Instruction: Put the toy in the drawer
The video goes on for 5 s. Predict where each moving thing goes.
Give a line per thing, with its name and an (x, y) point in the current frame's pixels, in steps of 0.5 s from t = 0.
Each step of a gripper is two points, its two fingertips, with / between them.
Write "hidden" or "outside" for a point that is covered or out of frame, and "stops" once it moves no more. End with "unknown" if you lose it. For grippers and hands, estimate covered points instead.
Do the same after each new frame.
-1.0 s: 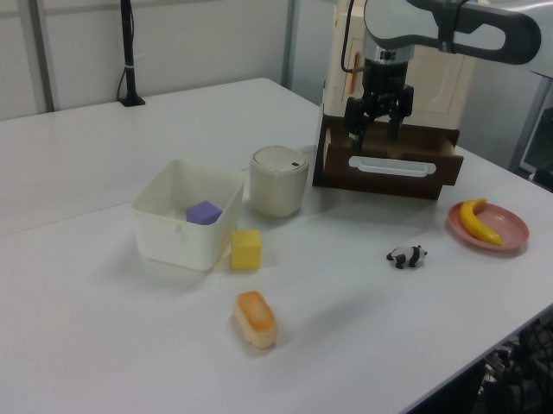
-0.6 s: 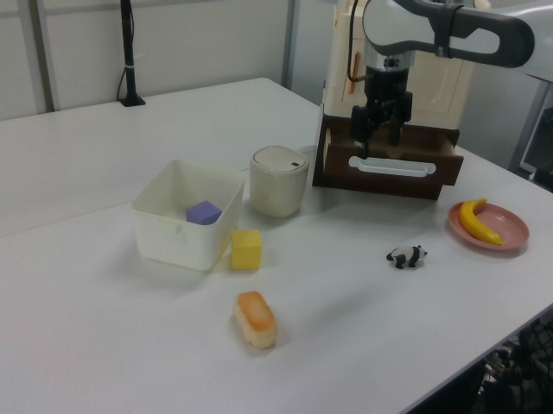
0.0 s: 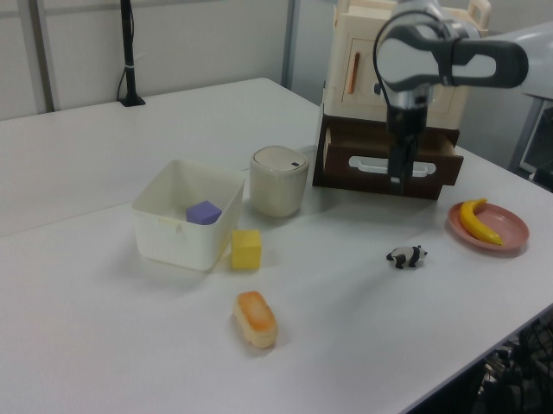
black and white toy panda: (407, 256) (407, 256) (407, 256) (407, 254) (407, 237) (407, 196) (402, 150) (391, 135) (381, 147) stops
gripper: (408, 177)/(397, 192) (415, 214)/(414, 235) (414, 239)/(415, 256) (415, 247)/(415, 258) (412, 233)/(413, 240) (416, 187)/(415, 193) (413, 134)/(412, 141) (403, 116)/(401, 125) (401, 117)/(395, 136) (397, 134)/(391, 156) (404, 140)/(398, 159)

